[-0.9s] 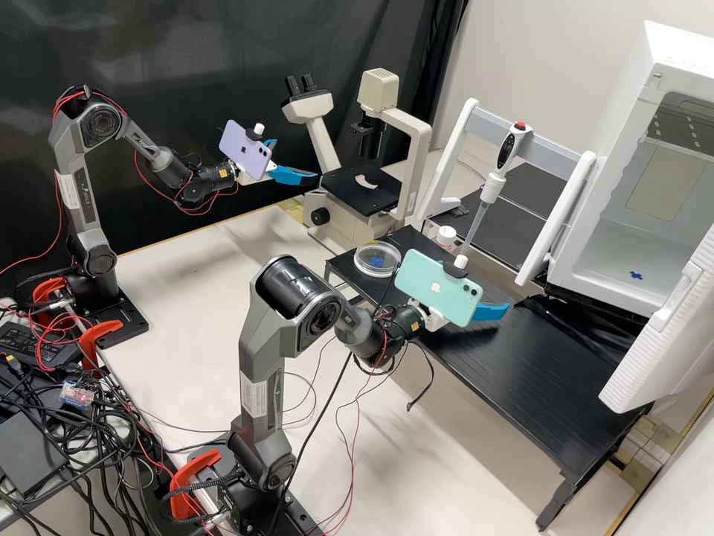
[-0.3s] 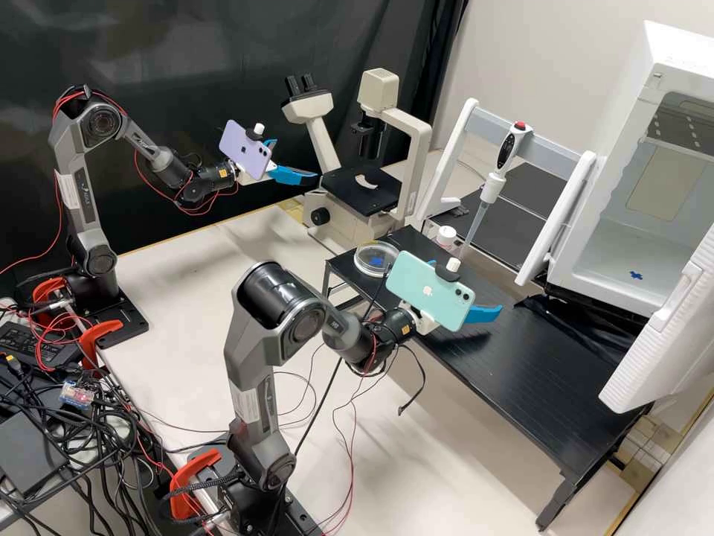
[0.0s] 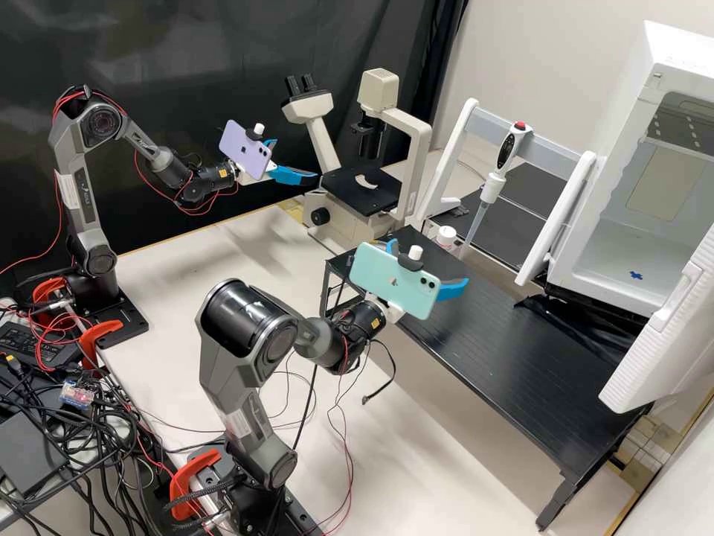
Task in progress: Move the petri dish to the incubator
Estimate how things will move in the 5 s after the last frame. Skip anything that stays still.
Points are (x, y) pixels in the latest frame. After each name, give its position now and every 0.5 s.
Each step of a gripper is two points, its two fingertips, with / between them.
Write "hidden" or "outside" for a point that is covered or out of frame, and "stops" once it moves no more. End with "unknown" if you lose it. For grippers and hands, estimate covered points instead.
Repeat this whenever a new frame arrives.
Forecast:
clear petri dish: (377, 259) (377, 259) (377, 259) (377, 259) (377, 259) (380, 259) (399, 267) (470, 287) (563, 300) (612, 295) (630, 280)
robot's right gripper: (465, 283)/(403, 245) (405, 266)/(341, 243) (409, 275)/(347, 251) (404, 268)/(369, 253) (403, 270)/(367, 255) (401, 271)/(365, 255) (409, 270)/(373, 255) (490, 306)/(455, 279) (592, 318)/(556, 285) (645, 311)/(611, 277) (669, 302)/(635, 272)

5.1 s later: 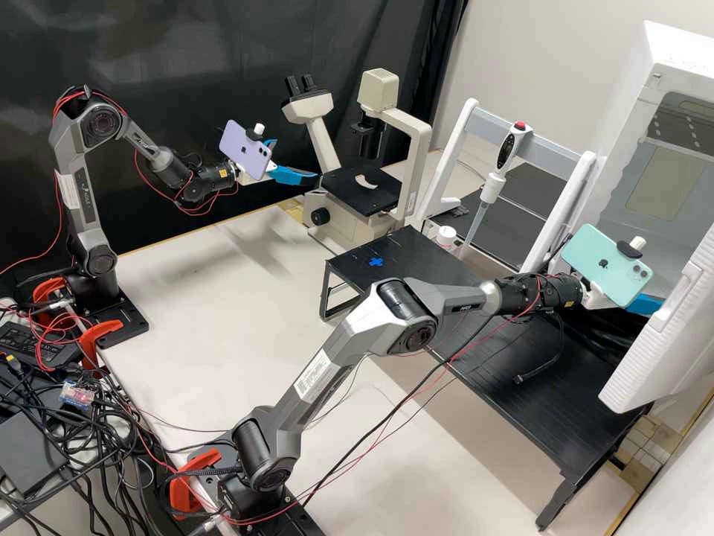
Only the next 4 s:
robot's right gripper: (673, 302)/(639, 272) (668, 298)/(635, 269) (656, 287)/(622, 260) (660, 298)/(603, 252) (661, 299)/(602, 253) (671, 319)/(610, 270) (657, 351)/(602, 289) (614, 366)/(553, 303) (527, 318)/(459, 264)

